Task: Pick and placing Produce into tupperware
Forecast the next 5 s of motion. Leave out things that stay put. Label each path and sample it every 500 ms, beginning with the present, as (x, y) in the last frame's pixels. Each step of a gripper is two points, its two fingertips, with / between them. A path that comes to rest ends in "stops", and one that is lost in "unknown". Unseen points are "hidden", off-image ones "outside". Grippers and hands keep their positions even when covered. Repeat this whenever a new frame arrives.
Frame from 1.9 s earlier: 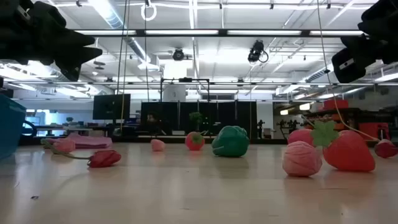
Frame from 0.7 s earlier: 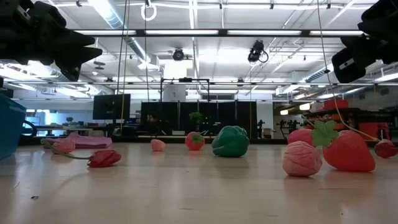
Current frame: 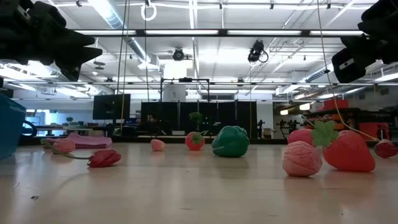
small pink strawberry: (63, 146) (63, 146) (63, 146) (63, 146) (63, 146) (63, 146) (63, 146) (63, 146) (63, 144) (61, 141) (58, 138)
robot's left gripper: (101, 54)/(94, 43) (102, 53)/(95, 43) (100, 35)/(94, 28) (85, 28)/(76, 18) (91, 10)/outside (81, 51)/(76, 44) (88, 67)/(84, 63) (85, 96)/(81, 94) (67, 129)/(55, 129) (66, 142)/(53, 144) (63, 145)/(61, 145)
robot's right gripper: (360, 27)/(342, 39) (360, 27)/(342, 39) (360, 27)/(342, 39) (348, 31)/(334, 43) (337, 34)/(326, 46) (333, 21)/(323, 34) (326, 16)/(317, 26) (320, 30)/(312, 40) (318, 40)/(310, 51) (318, 45)/(310, 55) (318, 45)/(310, 55)

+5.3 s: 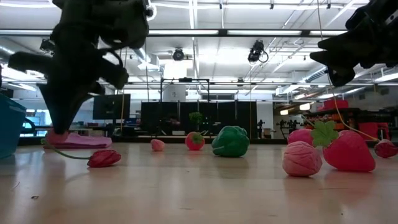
small pink strawberry: (57, 136) (24, 78) hidden hidden hidden hidden hidden hidden hidden hidden hidden
large red toy fruit: (302, 139) (302, 139) (302, 139) (302, 139) (302, 139) (302, 139) (302, 139) (302, 139) (303, 139) (304, 139) (290, 134)
robot's left gripper: (61, 131)/(61, 131) (43, 66)/(43, 66) outside outside outside (86, 25)/(79, 14) (102, 22)/(100, 12) (99, 18)/(98, 9) (99, 18)/(98, 9) (100, 18)/(98, 10) (118, 5)/outside
robot's right gripper: (318, 45)/(310, 56) (318, 47)/(310, 57) (318, 47)/(310, 58) (318, 47)/(310, 58) (316, 38)/(308, 49) (294, 40)/(289, 47) (304, 88)/(294, 88) (311, 116)/(298, 113) (310, 136)/(298, 132) (311, 146)/(302, 142) (289, 140)/(285, 138)

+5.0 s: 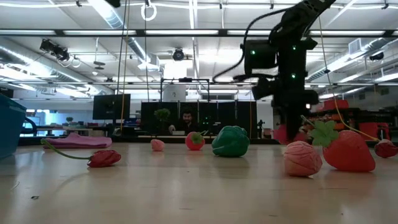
large red toy fruit: (290, 134) (221, 48) (139, 30) (53, 29) (1, 47) (1, 80) (1, 89) hidden hidden hidden hidden
robot's left gripper: (118, 5)/outside outside outside outside outside outside outside outside outside (107, 45)/(109, 46) (151, 108)/(153, 107)
robot's right gripper: (289, 140)/(285, 138) (210, 35)/(208, 51) outside/(130, 25) outside/(39, 23) outside outside outside outside/(12, 14) (188, 39)/(180, 60) (256, 12)/(254, 19) outside

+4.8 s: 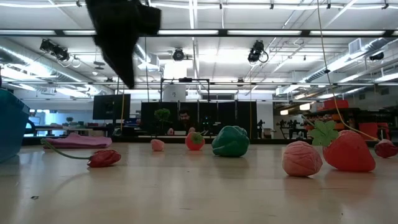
small pink strawberry: (157, 145) (157, 145) (158, 142) (158, 139) (138, 124) (56, 73) hidden hidden hidden hidden hidden
robot's left gripper: (135, 89)/(135, 88) (155, 124)/(158, 121) (153, 137)/(158, 134) (163, 154)/(167, 153) (156, 129)/(157, 128) (24, 72)/(21, 68) outside outside outside (92, 78)/(86, 64) (95, 148)/(88, 149)

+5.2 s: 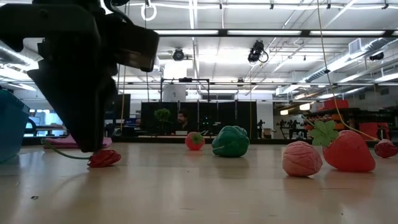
red flower with green stem: (93, 156) (94, 155) (76, 121) hidden hidden hidden hidden hidden hidden hidden hidden
blue plastic container: (10, 126) (10, 126) (10, 126) (10, 126) (10, 126) (10, 126) (11, 127) (22, 128) (52, 129) (73, 130) (73, 130)
robot's left gripper: (98, 150)/(92, 151) (110, 164)/(106, 167) (97, 137)/(96, 138) (40, 51)/(39, 51) outside outside outside (42, 121)/(25, 119) (134, 113)/(131, 111) (137, 43)/(133, 37) outside
robot's right gripper: outside outside outside outside outside outside outside outside outside outside (218, 67)/(216, 68)

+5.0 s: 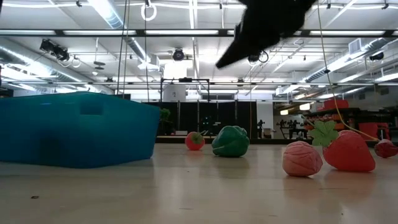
robot's right gripper: (218, 67)/(216, 68) (209, 95)/(214, 101) (195, 120)/(202, 124) (191, 133)/(198, 131) (198, 135)/(200, 130) (198, 134)/(195, 124) (190, 128)/(188, 121) (182, 127)/(182, 121) (178, 125)/(177, 119) (169, 132)/(170, 125) (188, 135)/(184, 129)

